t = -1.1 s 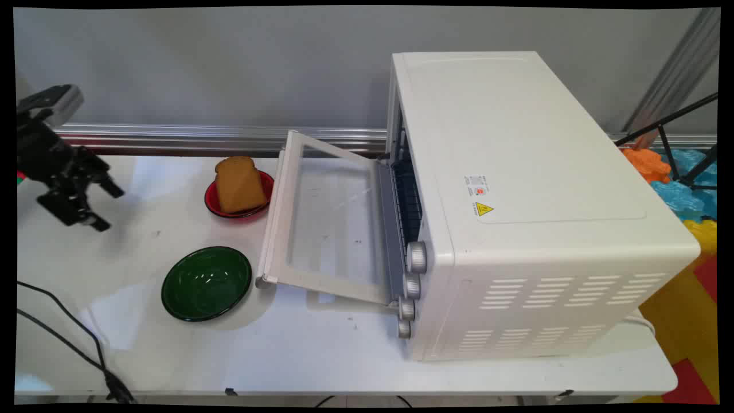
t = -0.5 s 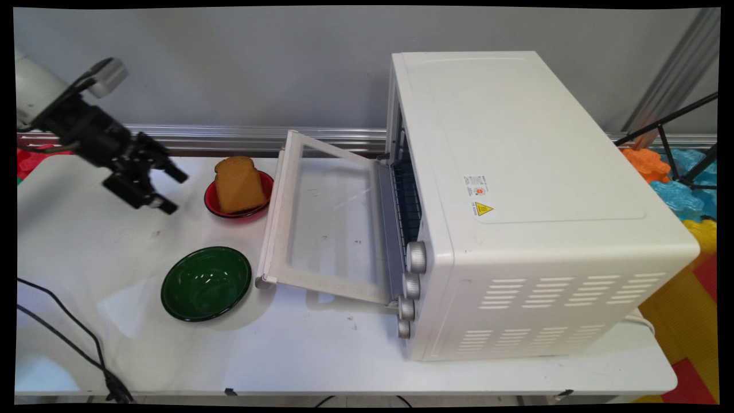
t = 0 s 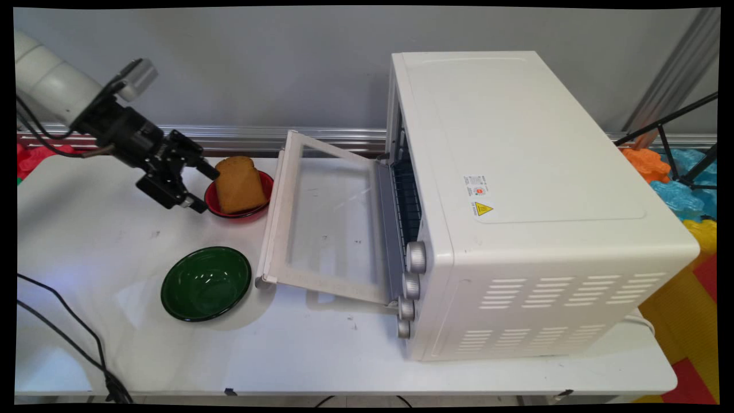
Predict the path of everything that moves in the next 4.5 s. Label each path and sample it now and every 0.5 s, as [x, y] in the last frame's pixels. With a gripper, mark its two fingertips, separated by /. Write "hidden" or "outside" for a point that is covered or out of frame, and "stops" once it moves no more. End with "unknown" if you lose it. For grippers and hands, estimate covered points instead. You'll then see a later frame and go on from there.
white toaster oven door: [328, 219] [328, 219] [328, 219] [328, 219] [328, 217] [329, 216] [330, 213] [334, 205] [343, 196] [349, 192]
black robot gripper: [218, 176]/[204, 209] [230, 190]/[222, 209] [231, 207]/[229, 210] [243, 215]/[239, 220] [253, 213]/[250, 217] [263, 210]/[260, 215] [273, 206]/[270, 210] [283, 190]/[281, 195] [303, 176]/[301, 181] [317, 169]/[314, 173]

